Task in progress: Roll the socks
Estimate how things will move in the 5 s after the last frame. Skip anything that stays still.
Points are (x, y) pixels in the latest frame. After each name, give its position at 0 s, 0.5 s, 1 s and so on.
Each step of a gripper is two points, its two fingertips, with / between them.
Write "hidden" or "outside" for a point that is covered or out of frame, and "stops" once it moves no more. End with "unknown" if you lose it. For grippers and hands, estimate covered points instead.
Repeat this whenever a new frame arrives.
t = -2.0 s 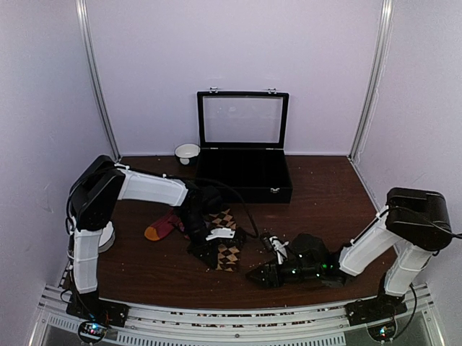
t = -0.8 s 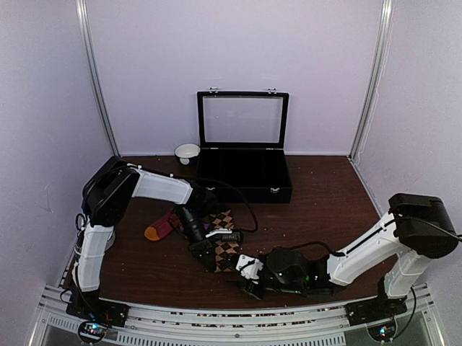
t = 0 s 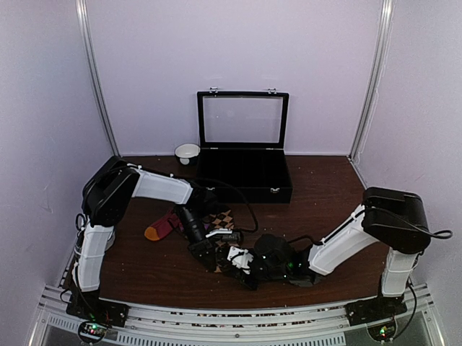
robot's left gripper: (213, 270)/(213, 270) (206, 259)/(204, 267) (205, 250)/(202, 262) (211, 263)/(206, 275) (213, 269)/(210, 277) (216, 263)/(212, 273) (217, 267)/(214, 274) (219, 267)/(216, 275) (222, 268)/(221, 268) (222, 266)/(222, 267) (218, 273)/(218, 274)
robot's right gripper: (224, 272)/(225, 269) (225, 270)/(225, 269) (220, 271)/(220, 271) (220, 270)/(220, 270) (222, 271)/(223, 271) (223, 272)/(223, 272) (225, 273)/(226, 273) (225, 273)/(225, 273) (229, 271)/(232, 271) (249, 276)/(255, 272) (228, 287)/(234, 272)

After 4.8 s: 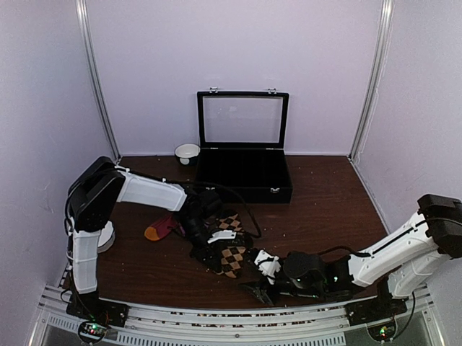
robot's left gripper: (219, 271)/(219, 272) (217, 274)/(217, 275) (217, 275)/(217, 275) (217, 275)/(216, 275) (215, 272)/(214, 277) (207, 253)/(205, 266) (214, 266)/(207, 279) (216, 266)/(211, 277) (220, 264)/(214, 277) (219, 269)/(214, 280) (222, 269)/(222, 270)
robot's right gripper: (239, 286)/(246, 272) (225, 292)/(228, 278) (223, 289)/(225, 277) (226, 285)/(228, 276) (226, 284)/(228, 276) (221, 279)/(224, 274) (222, 279)/(225, 275) (224, 279)/(226, 276) stops

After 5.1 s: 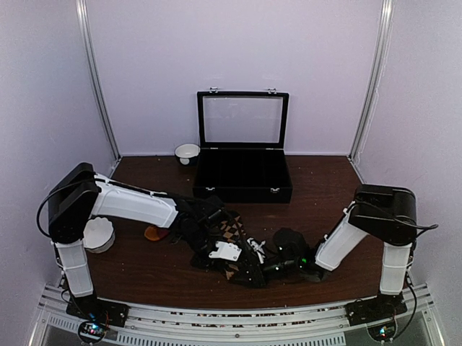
robot's left gripper: (222, 269)/(222, 270) (220, 272)/(220, 273) (215, 272)/(215, 273) (215, 273)/(215, 274) (215, 274)/(215, 274) (214, 274)/(214, 275) (213, 275)/(212, 277) (208, 261)/(206, 269) (210, 263)/(205, 274) (214, 268)/(209, 277) (218, 272)/(217, 274)
robot's right gripper: (231, 280)/(233, 278) (253, 276)/(256, 271) (257, 264)/(286, 243) (236, 284)/(258, 256) (225, 290)/(234, 267) (218, 284)/(221, 272) (222, 279)/(222, 277) (222, 278)/(222, 277) (224, 274)/(224, 274) (225, 273)/(225, 273) (227, 274)/(229, 272)

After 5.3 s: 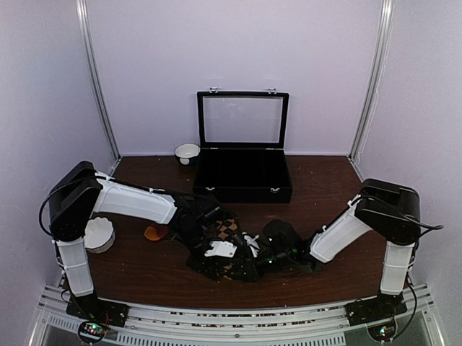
brown argyle sock: (229, 246) (231, 246) (228, 246) (226, 246) (225, 246) (224, 246) (224, 246) (224, 246) (223, 247) (221, 250) (221, 252)
robot's left gripper: (220, 270)/(216, 279) (223, 271)/(222, 272) (220, 272)/(220, 273) (219, 276)/(219, 276) (216, 273)/(216, 274) (216, 274)/(216, 274) (216, 274)/(216, 274) (216, 274)/(215, 275) (210, 263)/(207, 269) (208, 260)/(205, 268) (213, 262)/(208, 274)
robot's right gripper: (228, 274)/(230, 272) (240, 274)/(244, 271) (260, 267)/(280, 252) (274, 270)/(292, 252) (226, 284)/(232, 266) (221, 284)/(223, 271) (225, 284)/(226, 272) (223, 279)/(224, 271) (222, 276)/(222, 275) (220, 279)/(220, 278) (218, 282)/(219, 282)

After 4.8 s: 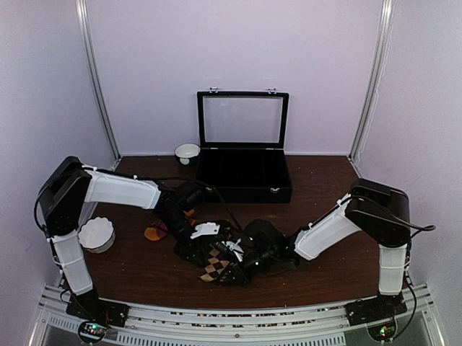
brown argyle sock: (220, 252) (222, 252) (224, 248) (226, 247) (228, 247) (231, 247) (231, 248) (228, 249) stops
robot's left gripper: (208, 257)/(205, 267) (212, 255)/(208, 268) (216, 259)/(210, 272) (218, 266)/(212, 279) (222, 267)/(219, 274) (228, 270)/(225, 275) (224, 269)/(222, 272) (218, 274)/(217, 277) (218, 274)/(217, 276) (218, 274)/(216, 277) (213, 260)/(208, 269)
robot's right gripper: (218, 281)/(218, 281) (221, 281)/(221, 280) (225, 275)/(225, 275) (226, 273)/(226, 273) (227, 273)/(227, 273) (238, 270)/(244, 272) (259, 271)/(271, 263) (270, 275)/(288, 252) (226, 284)/(229, 268) (226, 280)/(227, 274) (226, 277)/(226, 276)

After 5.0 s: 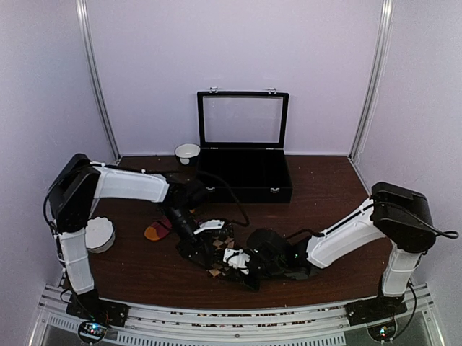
robot's left gripper: (213, 260)/(208, 269) (211, 263)/(207, 271) (214, 270)/(209, 281) (217, 271)/(211, 282) (219, 268)/(214, 278) (220, 265)/(216, 275) (219, 266)/(216, 274) (221, 268)/(220, 271) stops
robot's right gripper: (226, 277)/(226, 276) (222, 276)/(222, 275) (225, 273)/(226, 273) (225, 274)/(225, 274) (225, 274)/(226, 274) (225, 274)/(226, 273) (225, 273)/(226, 273) (227, 274)/(228, 274) (233, 272)/(245, 268) (275, 262)/(295, 255) (273, 271)/(285, 253)

